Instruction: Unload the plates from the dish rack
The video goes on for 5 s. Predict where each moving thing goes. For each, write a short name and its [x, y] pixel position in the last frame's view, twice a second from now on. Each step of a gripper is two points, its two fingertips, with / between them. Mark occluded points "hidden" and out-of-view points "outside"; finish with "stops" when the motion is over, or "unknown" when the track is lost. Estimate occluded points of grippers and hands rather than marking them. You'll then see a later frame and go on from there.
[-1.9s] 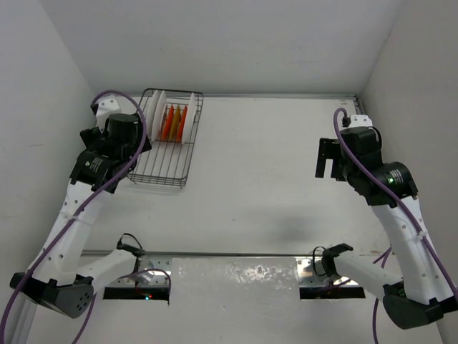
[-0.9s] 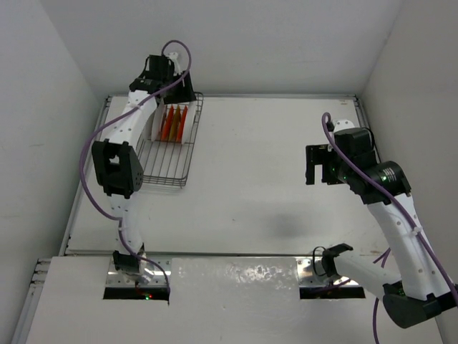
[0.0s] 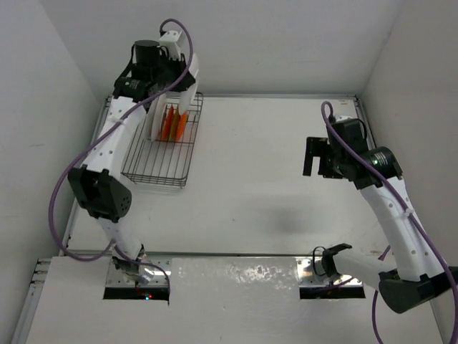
green-rimmed white plate: [189, 84] [223, 128] [251, 123] [289, 142] [309, 147] stops
small orange plate: [182, 123] [182, 123] [182, 123] [182, 123] [182, 123] [182, 123] [182, 123] [182, 123] [182, 123] [183, 122] [228, 111]
robot's left gripper: [196, 81]/[197, 81] [240, 137]/[241, 138] [250, 141]/[250, 142] [228, 117]/[254, 135] [186, 118]/[214, 119] [178, 106]/[199, 104] [185, 113]/[199, 113] [182, 113]/[197, 113] [185, 119]/[194, 119] [190, 116]/[191, 116] [213, 99]/[214, 100]
robot's right gripper: [307, 168]/[338, 170] [289, 101]/[309, 121] [254, 126]/[267, 138] [301, 142]/[302, 143] [320, 143]/[329, 159] [323, 157]/[341, 176] [307, 180]/[329, 195] [305, 181]/[327, 195] [305, 181]/[327, 194] [304, 179]/[325, 193] [291, 133]/[306, 154]

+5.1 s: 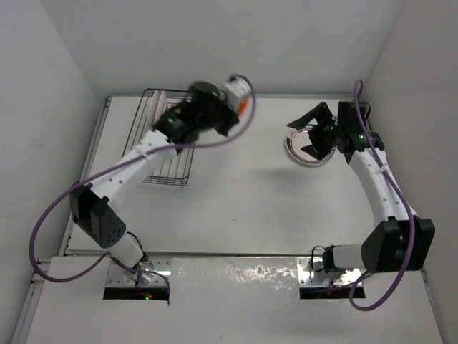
small orange plate: [238, 108] [262, 138] [273, 142] [253, 146] [243, 148] stops
robot's left gripper: [236, 119]/[237, 120] [262, 157]/[262, 158] [261, 150]/[271, 166] [181, 114]/[212, 116] [172, 115]/[196, 113] [179, 117]/[196, 116] [173, 115]/[191, 115] [179, 117]/[191, 117] [176, 118]/[193, 118] [175, 112]/[192, 113] [176, 112]/[191, 112]
robot's right gripper: [290, 125]/[302, 147] [275, 136]/[289, 156] [273, 153]/[274, 154] [264, 151]/[264, 152] [257, 151]/[277, 162] [277, 166]/[301, 175] [278, 177]/[302, 184] [278, 174]/[302, 181] [277, 175]/[301, 182] [275, 178]/[299, 184] [274, 177]/[298, 184]

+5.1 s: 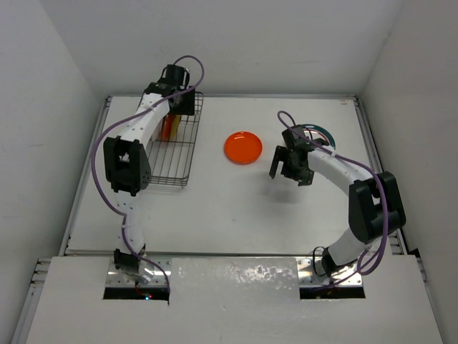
small yellow patterned plate: [175, 123] [175, 123] [179, 119] [185, 102] hidden [262, 123] [256, 130] [248, 145] [247, 146] stops
robot's left gripper: [176, 113]/[190, 114] [177, 117]/[185, 117] [180, 118]/[182, 119] [194, 96]/[195, 96] [247, 143]/[248, 144] [257, 134]/[265, 148] [190, 116]/[218, 126] [173, 112]/[203, 113] [180, 113]/[208, 113] [174, 114]/[196, 114] [169, 116]/[189, 119]
robot's right gripper: [274, 177]/[298, 184] [273, 177]/[298, 184] [273, 176]/[298, 183] [265, 141]/[288, 152] [267, 102]/[284, 122] [260, 134]/[261, 135] [260, 130]/[262, 132] [238, 129]/[256, 135] [247, 146]/[269, 150] [256, 128]/[279, 135] [260, 159]/[282, 165]

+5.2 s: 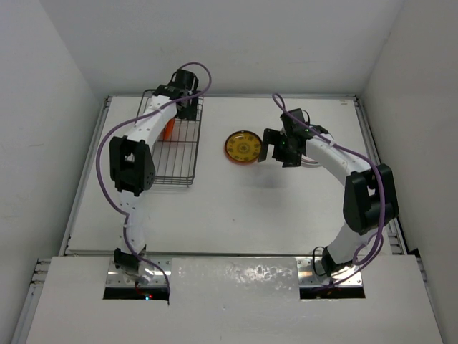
small orange plate: [170, 123] [170, 123] [172, 112] [202, 98] hidden [263, 121] [253, 134] [246, 145] stops
robot's left gripper: [169, 117]/[187, 119] [172, 120]/[176, 120] [175, 110]/[178, 111] [211, 98]/[212, 99] [261, 138]/[261, 140] [255, 131]/[270, 156] [171, 120]/[201, 123] [147, 123]/[177, 118] [150, 109]/[176, 103] [159, 107]/[179, 104] [163, 112]/[175, 111]
robot's right gripper: [260, 160]/[282, 165] [259, 160]/[282, 165] [258, 159]/[281, 165] [267, 115]/[286, 131] [261, 111]/[278, 128] [265, 131]/[267, 133] [259, 135]/[260, 136] [245, 138]/[266, 145] [258, 149]/[281, 152] [262, 159]/[286, 161] [262, 160]/[286, 162]

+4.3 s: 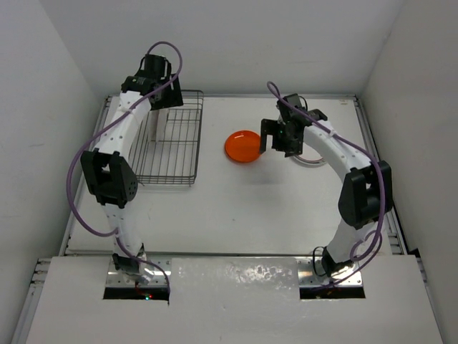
white plate with red markings: [161, 115] [161, 115] [162, 115] [170, 100] [202, 96] [248, 128] [279, 134] [314, 146] [313, 145] [310, 142] [310, 142]
robot's left gripper: [159, 108]/[179, 105] [160, 110]/[178, 109] [166, 112]/[168, 112] [170, 108]/[172, 108] [226, 99]/[227, 101] [254, 142]/[254, 144] [248, 128]/[260, 155] [182, 112]/[212, 120] [163, 118]/[193, 116] [143, 110]/[171, 103] [153, 110]/[168, 107]
robot's right gripper: [261, 152]/[285, 155] [262, 160]/[286, 162] [261, 161]/[286, 163] [259, 160]/[284, 164] [277, 104]/[294, 123] [271, 118]/[285, 136] [294, 134]/[295, 136] [330, 147]/[331, 148] [320, 148]/[333, 167] [311, 152]/[328, 168] [290, 148]/[313, 161]

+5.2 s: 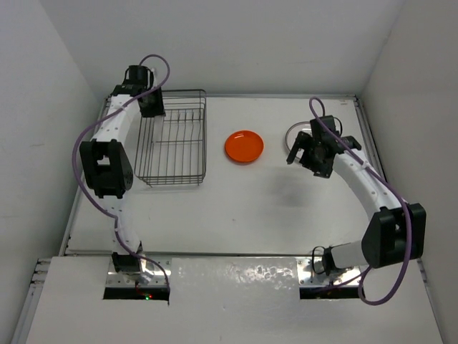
green-rimmed white plate: [159, 116] [153, 112] [199, 110] [240, 150] [248, 146] [277, 150] [305, 151] [313, 144] [311, 141] stops
robot's left gripper: [158, 116]/[165, 115] [157, 111]/[158, 110] [172, 91]/[174, 92] [234, 159]/[235, 161] [244, 159]/[244, 161] [225, 136]/[244, 161] [190, 137]/[218, 148] [193, 151]/[220, 161] [185, 151]/[213, 156] [131, 130]/[161, 121] [118, 164]/[148, 153]
robot's right gripper: [290, 162]/[314, 173] [293, 166]/[319, 176] [284, 143]/[306, 157] [276, 110]/[291, 132] [259, 135]/[268, 146] [290, 147]/[290, 148] [330, 156]/[331, 157] [330, 149]/[338, 165] [320, 141]/[334, 162] [319, 152]/[350, 157] [346, 176]/[384, 177]

